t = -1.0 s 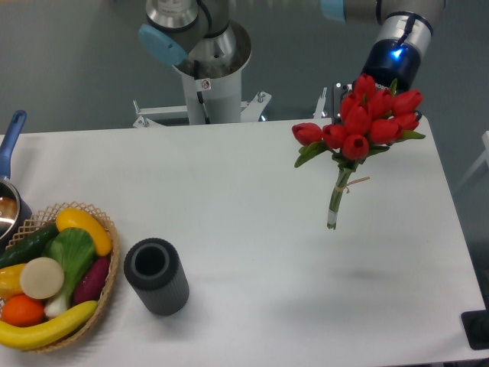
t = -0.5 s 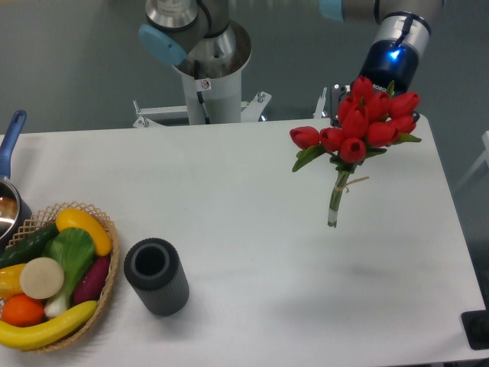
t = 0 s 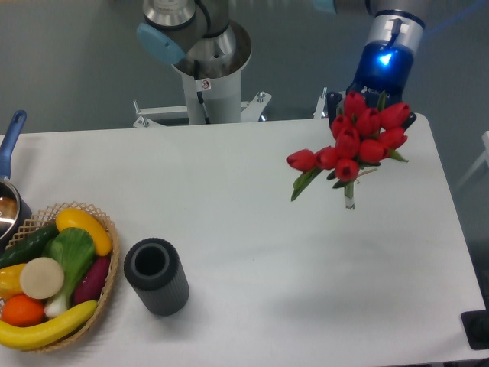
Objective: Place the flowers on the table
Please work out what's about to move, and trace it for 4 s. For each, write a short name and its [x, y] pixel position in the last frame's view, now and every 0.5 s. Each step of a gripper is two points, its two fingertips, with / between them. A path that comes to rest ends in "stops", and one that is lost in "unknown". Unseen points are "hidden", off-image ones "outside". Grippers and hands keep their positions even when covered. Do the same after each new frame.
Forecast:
red tulip bouquet: [355, 147] [344, 168] [324, 193] [312, 213] [305, 223] [309, 236] stops
gripper: [364, 168]/[342, 162] [361, 176]/[340, 172] [348, 186]/[329, 181] [327, 209]/[312, 202] [317, 222]/[304, 214] [326, 227]/[296, 208] [343, 212]/[306, 193] [379, 185]/[330, 173] [404, 144]/[359, 129]

